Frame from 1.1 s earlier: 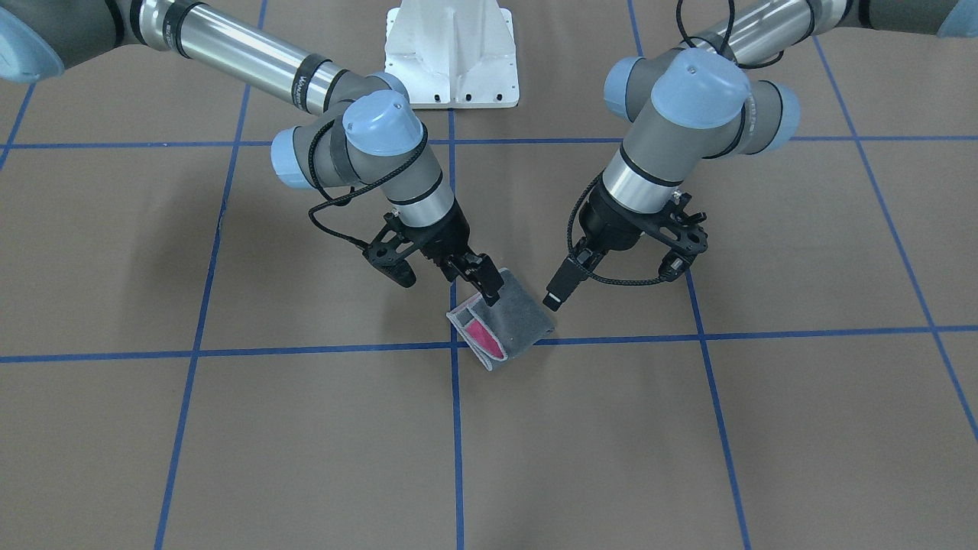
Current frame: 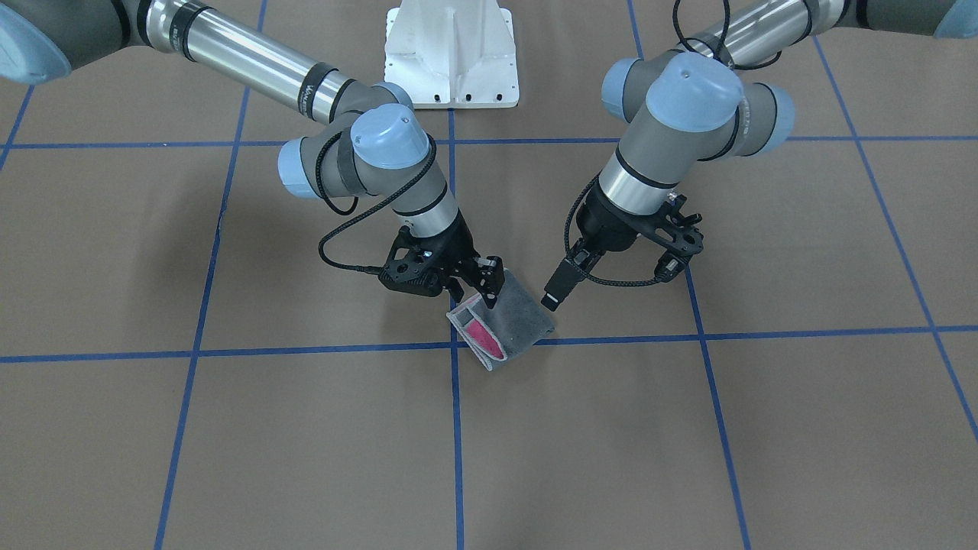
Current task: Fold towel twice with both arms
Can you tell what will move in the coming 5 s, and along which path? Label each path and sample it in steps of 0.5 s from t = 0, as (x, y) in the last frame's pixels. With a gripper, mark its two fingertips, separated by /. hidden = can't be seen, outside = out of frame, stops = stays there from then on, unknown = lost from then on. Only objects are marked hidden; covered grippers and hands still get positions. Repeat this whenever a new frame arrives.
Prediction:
grey and pink towel: (500, 321) (500, 321) (500, 321) (500, 321) (500, 321) (500, 321) (500, 321) (501, 319) (494, 318) (486, 319) (478, 320)
robot's right gripper: (494, 306)/(461, 300) (492, 312)/(459, 307) (496, 317)/(463, 312) (492, 317)/(460, 312) (491, 317)/(462, 311) (488, 315)/(466, 311) (477, 314)/(475, 314) (467, 312)/(466, 312) (455, 310)/(454, 310) (443, 311)/(443, 311) (432, 320)/(431, 320)

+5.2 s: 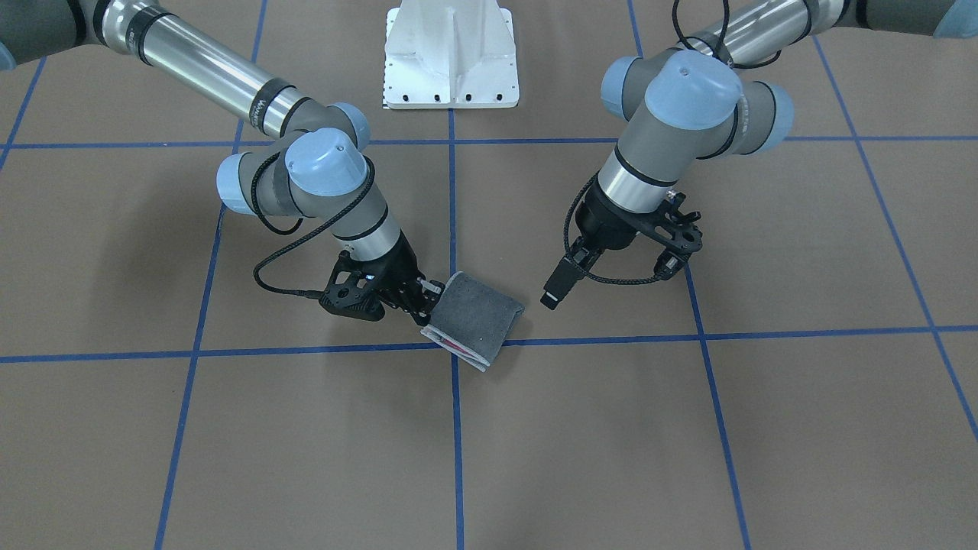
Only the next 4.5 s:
robot's left gripper: (576, 272)/(548, 304) (576, 272)/(548, 304) (577, 270)/(548, 302) (642, 249)/(609, 275) (833, 210)/(780, 214) outside/(942, 179) outside/(964, 162) stops
robot's right gripper: (426, 323)/(425, 323) (421, 330)/(419, 330) (440, 333)/(409, 327) (355, 332)/(306, 322) (132, 331)/(74, 332) outside outside outside outside outside

